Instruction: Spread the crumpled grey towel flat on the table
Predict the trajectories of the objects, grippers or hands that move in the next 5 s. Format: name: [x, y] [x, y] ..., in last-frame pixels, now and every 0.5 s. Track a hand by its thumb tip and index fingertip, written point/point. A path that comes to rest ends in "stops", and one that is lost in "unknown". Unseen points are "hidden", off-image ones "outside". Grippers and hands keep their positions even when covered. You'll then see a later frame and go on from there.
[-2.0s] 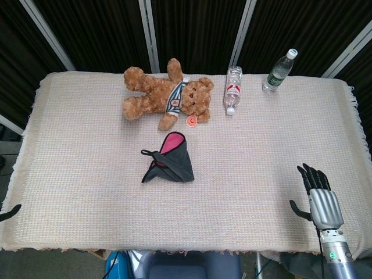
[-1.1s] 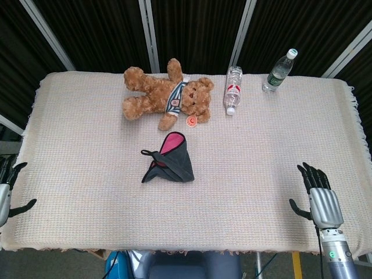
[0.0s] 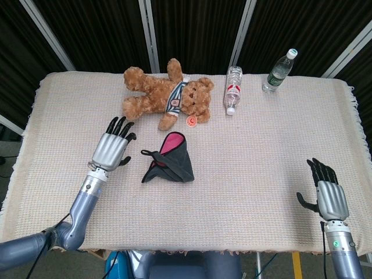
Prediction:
grey and pink towel: [171, 161] [171, 161] [171, 161] [171, 160] [173, 156] [187, 140] [216, 119] [214, 128] [222, 149] [228, 157] [227, 155]
left robot hand: [130, 157]/[135, 139] [146, 155]/[150, 143] [153, 152]/[155, 147] [152, 148]/[153, 145] [168, 135]/[169, 132] [203, 106]/[205, 102] [222, 88]/[225, 84] [233, 96]/[236, 91] [254, 122]/[257, 118] stops
right robot hand: [298, 193]/[307, 160] [299, 192]/[309, 159] [299, 193]/[309, 159] [298, 193]/[309, 160] [295, 191]/[304, 159] [285, 184]/[294, 151] [275, 178]/[283, 145] [273, 180]/[280, 146] [270, 181]/[278, 147] [265, 185]/[272, 152] [259, 187]/[266, 154]

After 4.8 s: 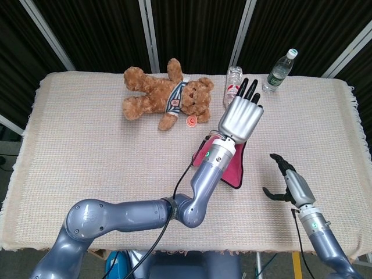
grey and pink towel: [226, 155] [228, 156] [229, 155] [229, 154] [228, 153] [227, 153] [229, 153] [225, 145] [224, 134] [226, 122] [228, 121]
left robot hand: [251, 120]/[254, 116] [257, 121]/[261, 117] [258, 121]/[262, 117] [258, 120]/[262, 116] [252, 116]/[256, 112] [250, 118]/[253, 114] [244, 117]/[246, 113] [220, 106]/[221, 103] [195, 102]/[195, 99] [189, 99]/[190, 96] [191, 104]/[192, 101]
right robot hand: [263, 188]/[270, 155] [253, 185]/[259, 153] [244, 187]/[252, 156] [236, 187]/[246, 159] [234, 186]/[244, 163] [238, 180]/[244, 171] [249, 173]/[252, 168] [257, 159]/[258, 151] [257, 137]/[259, 128] [256, 115]/[257, 105] [259, 115]/[260, 105]

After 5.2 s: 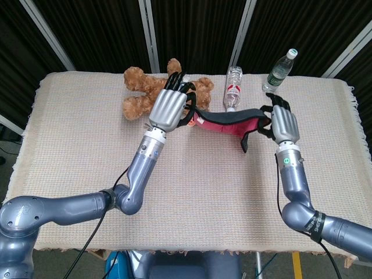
grey and pink towel: [229, 123] [217, 146] [213, 158] [214, 170] [215, 174] [215, 177] [215, 179] [215, 183] [221, 183] stops
left robot hand: [192, 109]/[193, 106] [173, 158]/[174, 155] [166, 176]/[166, 173] [159, 188]/[159, 185] [160, 195]/[160, 192] [167, 201]/[168, 198] [168, 204]/[169, 198] [165, 208]/[173, 191] [155, 196]/[162, 177] [152, 196]/[159, 176] [154, 202]/[161, 182]
right robot hand: [261, 120]/[262, 111] [258, 160]/[257, 152] [256, 180]/[254, 173] [259, 195]/[257, 188] [259, 202]/[257, 196] [258, 205]/[256, 199] [257, 206]/[255, 197] [259, 207]/[257, 180] [272, 201]/[272, 171] [270, 214]/[278, 174] [277, 213]/[284, 172]

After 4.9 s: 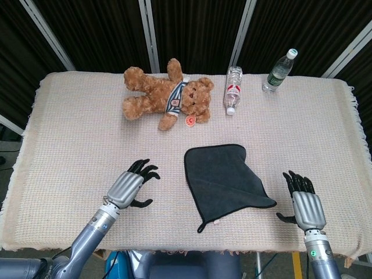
grey and pink towel: [224, 183] [224, 183] [224, 183] [224, 183] [224, 183] [223, 184] [218, 189] [213, 193] [206, 195] stops
left robot hand: [152, 200]/[159, 178] [161, 210]/[166, 196] [185, 216]/[193, 203] [198, 219]/[205, 209] [200, 219]/[205, 213] [198, 219]/[201, 215] [180, 227]/[183, 220] [171, 231]/[176, 224] [163, 232]/[167, 226] [160, 223]/[171, 204] [160, 183]/[170, 169]
right robot hand: [277, 213]/[283, 173] [279, 210]/[288, 169] [282, 208]/[293, 167] [287, 203]/[301, 164] stops

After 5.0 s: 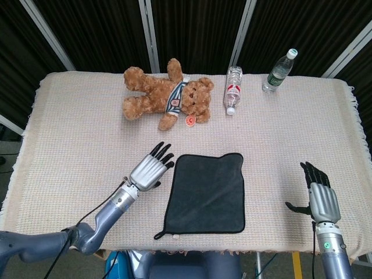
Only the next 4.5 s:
grey and pink towel: [206, 195] [206, 195] [206, 195] [206, 195] [206, 195] [205, 195] [198, 192] stops
left robot hand: [160, 183]/[170, 169] [168, 167]/[176, 153] [181, 169]/[189, 154] [185, 170]/[192, 160] [180, 169]/[187, 160] [168, 167]/[174, 159] [157, 166]/[163, 157] [152, 168]/[161, 153] [145, 164]/[156, 139] [91, 185]/[90, 151]
right robot hand: [286, 202]/[301, 163] [287, 201]/[302, 162] [288, 199]/[303, 161] [286, 201]/[301, 162] [285, 201]/[301, 163] [284, 202]/[299, 163] [281, 203]/[296, 164] [281, 205]/[295, 165] [278, 205]/[291, 166] [279, 207]/[285, 166]

